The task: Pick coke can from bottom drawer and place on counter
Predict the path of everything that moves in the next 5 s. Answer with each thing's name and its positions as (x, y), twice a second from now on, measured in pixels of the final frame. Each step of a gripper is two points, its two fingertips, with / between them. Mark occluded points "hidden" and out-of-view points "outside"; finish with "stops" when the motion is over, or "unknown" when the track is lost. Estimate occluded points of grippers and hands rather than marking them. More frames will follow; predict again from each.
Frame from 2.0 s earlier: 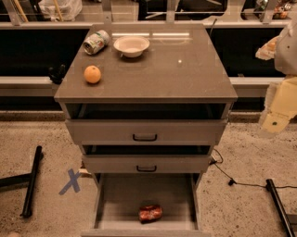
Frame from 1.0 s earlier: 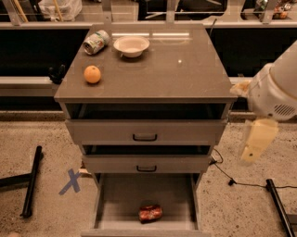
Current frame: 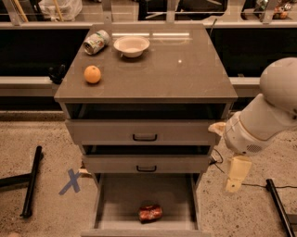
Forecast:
robot gripper: (209, 129)/(230, 193) (203, 157)/(223, 215) (193, 187)/(210, 235) (190, 188)/(205, 235) (188, 190)/(199, 235) (186, 191)/(194, 235) (184, 193)/(190, 235) (179, 190)/(185, 232) (171, 185)/(177, 227) (164, 183)/(170, 223) (158, 184)/(165, 223)

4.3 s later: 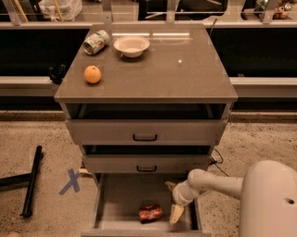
red coke can: (150, 213) (150, 213) (150, 213) (150, 213) (149, 212) (152, 211) (161, 208) (170, 206) (176, 206) (181, 206) (188, 196)
robot gripper: (166, 183)/(172, 224) (160, 184)/(166, 223) (155, 185)/(161, 223) (150, 189)/(155, 222) (147, 197)/(150, 221) (147, 201)/(149, 219) (157, 199)/(158, 217) (166, 196)/(168, 216) (172, 197)/(174, 217) (177, 196)/(179, 217) (184, 186)/(186, 208)

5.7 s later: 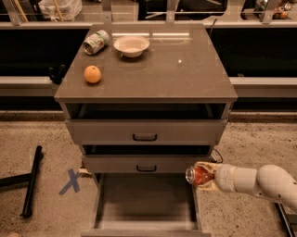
red coke can: (200, 175) (204, 169) (213, 151) (224, 128) (235, 105) (239, 95) (243, 85) (231, 69) (219, 57) (212, 57) (207, 55)
robot gripper: (195, 164)/(198, 188) (199, 158)/(202, 182) (207, 139)/(210, 166) (218, 115)/(220, 143) (228, 91)/(231, 121) (231, 82)/(233, 111) (235, 72)/(236, 100) (222, 56)/(227, 84) (209, 46)/(216, 73) (202, 46)/(208, 72) (197, 44)/(203, 70)

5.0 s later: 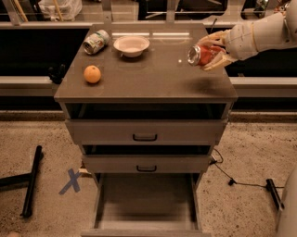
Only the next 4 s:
red coke can: (207, 55) (197, 56) (190, 60) (185, 65) (183, 67) (186, 68) (187, 71) (185, 73) (184, 73)
robot gripper: (197, 44)/(203, 70) (187, 45)/(193, 70) (181, 49)/(186, 73) (176, 53)/(181, 76) (174, 56)/(179, 78) (175, 57)/(181, 79) (175, 58)/(182, 82) (182, 43)/(194, 87) (197, 31)/(206, 82)

